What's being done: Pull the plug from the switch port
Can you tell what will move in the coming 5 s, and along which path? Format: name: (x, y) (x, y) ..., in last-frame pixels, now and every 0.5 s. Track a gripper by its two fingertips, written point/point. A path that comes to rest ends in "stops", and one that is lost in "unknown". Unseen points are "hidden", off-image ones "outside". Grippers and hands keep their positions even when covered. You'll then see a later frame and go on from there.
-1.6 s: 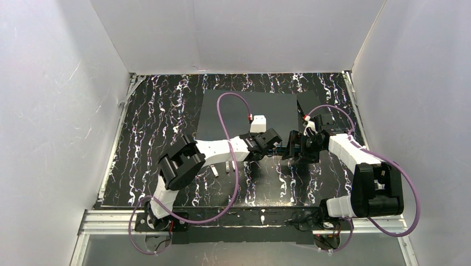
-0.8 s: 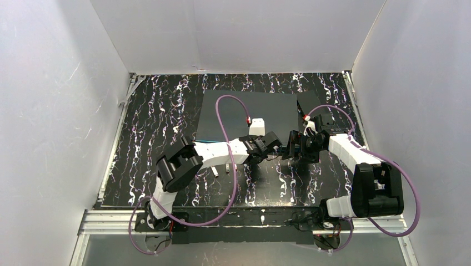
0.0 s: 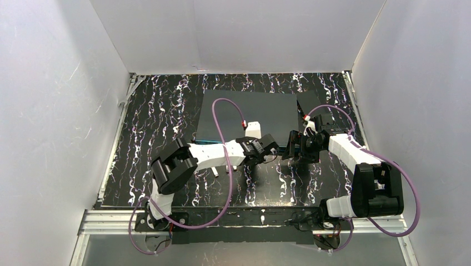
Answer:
robot's left gripper: (253, 157)/(256, 157) (247, 165)/(250, 165) (240, 168)/(243, 167) (240, 167)/(242, 167) (237, 168)/(244, 167) (237, 166)/(247, 165) (246, 157)/(257, 158) (255, 151)/(266, 153) (262, 146)/(272, 148) stops
robot's right gripper: (283, 158)/(299, 162) (283, 158)/(299, 162) (283, 158)/(299, 162) (283, 158)/(299, 162) (283, 158)/(299, 162) (283, 158)/(299, 162) (283, 158)/(299, 162) (283, 158)/(299, 162) (285, 158)/(301, 162) (291, 154)/(310, 159) (291, 155)/(310, 159)

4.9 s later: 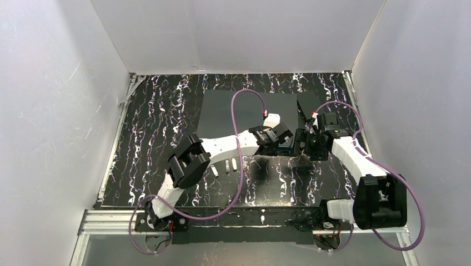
robot's left gripper: (263, 149)/(270, 150) (262, 149)/(269, 150) (264, 149)/(271, 149) (264, 148)/(270, 148) (263, 149)/(264, 149) (258, 152)/(264, 152) (259, 150)/(267, 151) (261, 147)/(267, 147) (262, 147)/(266, 147) (257, 147)/(265, 147) (238, 144)/(256, 144)
robot's right gripper: (291, 155)/(310, 159) (291, 155)/(309, 159) (291, 155)/(309, 159) (291, 155)/(309, 159) (290, 155)/(309, 159) (290, 155)/(309, 159) (290, 155)/(309, 159) (290, 154)/(309, 158) (290, 154)/(309, 158) (290, 154)/(308, 158) (280, 155)/(298, 157)

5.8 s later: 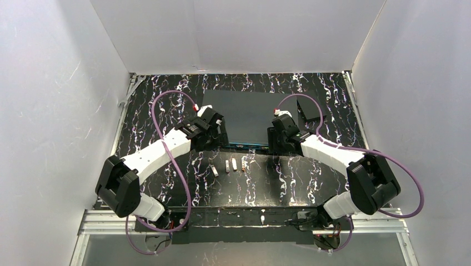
robot's left gripper: (207, 147)/(225, 144) (207, 149)/(225, 145) (207, 149)/(225, 145) (208, 151)/(225, 146) (219, 152)/(235, 147) (218, 150)/(235, 146) (211, 149)/(230, 146) (187, 140)/(207, 135) (191, 135)/(208, 131) (199, 139)/(208, 136) (201, 141)/(210, 137)
robot's right gripper: (270, 149)/(281, 148) (271, 150)/(277, 150) (274, 149)/(275, 149) (275, 150)/(275, 150) (271, 146)/(271, 146) (271, 145)/(278, 145) (272, 151)/(281, 151) (271, 150)/(288, 151) (276, 147)/(293, 151) (272, 144)/(288, 149) (273, 140)/(288, 142)

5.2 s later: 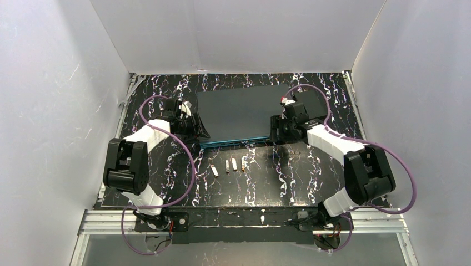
robot's right gripper: (271, 138)/(285, 137) (277, 138)/(286, 137) (276, 139)/(285, 138) (275, 140)/(283, 140) (275, 140)/(281, 140) (276, 140)/(279, 139) (276, 140)/(278, 140) (276, 141)/(276, 141) (274, 139)/(292, 137) (278, 142)/(296, 141) (274, 144)/(289, 143)

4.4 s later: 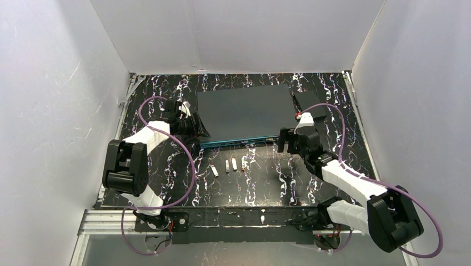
robot's right gripper: (278, 141)/(296, 140) (275, 144)/(290, 143) (274, 138)/(282, 137) (276, 138)/(284, 137) (277, 137)/(279, 136) (279, 140)/(281, 139) (282, 144)/(282, 144) (282, 150)/(282, 149) (279, 149)/(286, 148) (280, 145)/(284, 145) (280, 142)/(292, 140)

